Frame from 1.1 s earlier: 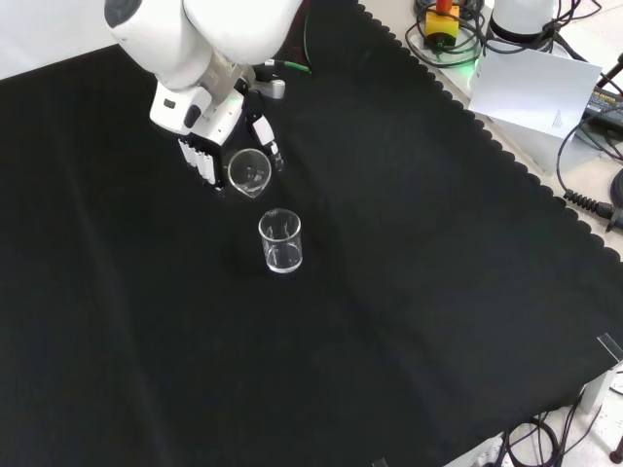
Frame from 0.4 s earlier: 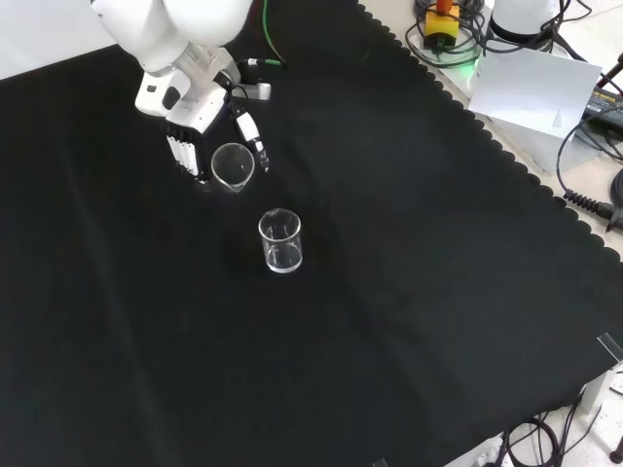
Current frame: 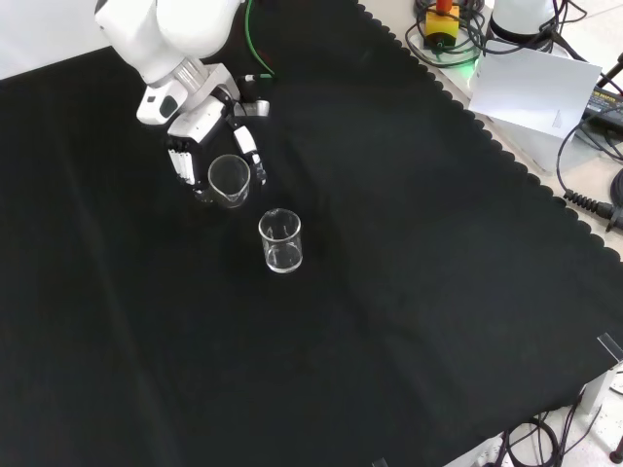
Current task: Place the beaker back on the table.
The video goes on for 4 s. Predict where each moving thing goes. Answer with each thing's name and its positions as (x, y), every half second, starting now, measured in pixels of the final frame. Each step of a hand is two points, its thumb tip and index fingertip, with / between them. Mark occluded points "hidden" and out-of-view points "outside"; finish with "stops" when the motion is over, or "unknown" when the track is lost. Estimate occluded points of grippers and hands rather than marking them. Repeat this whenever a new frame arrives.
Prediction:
clear glass beaker: (230, 181) (229, 192) (227, 194) (233, 196) (235, 196) (237, 196) (236, 195) (234, 193) (232, 193)
robot hand: (263, 181)/(207, 199) (260, 192)/(206, 208) (259, 195)/(205, 209) (265, 197)/(212, 212) (267, 197)/(214, 212) (268, 196)/(216, 210) (265, 195)/(214, 209) (263, 192)/(210, 206) (259, 184)/(205, 198)

